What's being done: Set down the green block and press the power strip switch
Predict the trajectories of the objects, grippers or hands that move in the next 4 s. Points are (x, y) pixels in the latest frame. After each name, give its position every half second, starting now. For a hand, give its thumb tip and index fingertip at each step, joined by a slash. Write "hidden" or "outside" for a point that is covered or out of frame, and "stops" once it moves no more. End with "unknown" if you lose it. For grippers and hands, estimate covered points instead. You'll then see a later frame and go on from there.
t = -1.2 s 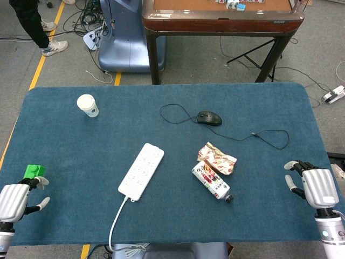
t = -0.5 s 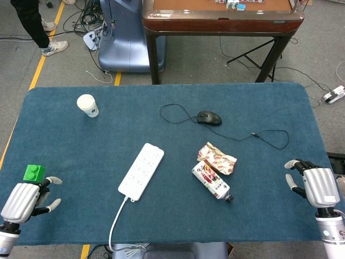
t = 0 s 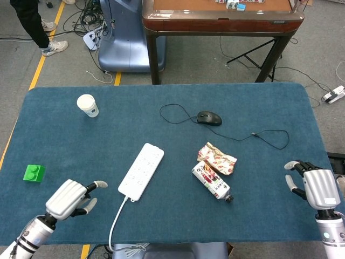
left robot hand: (96, 200)/(106, 186) (113, 200)/(125, 185) (120, 201)/(132, 186) (121, 201)/(132, 187) (120, 201)/(132, 187) (121, 201)/(132, 187) (121, 201)/(132, 187) (121, 200)/(131, 185) (115, 195)/(127, 176)

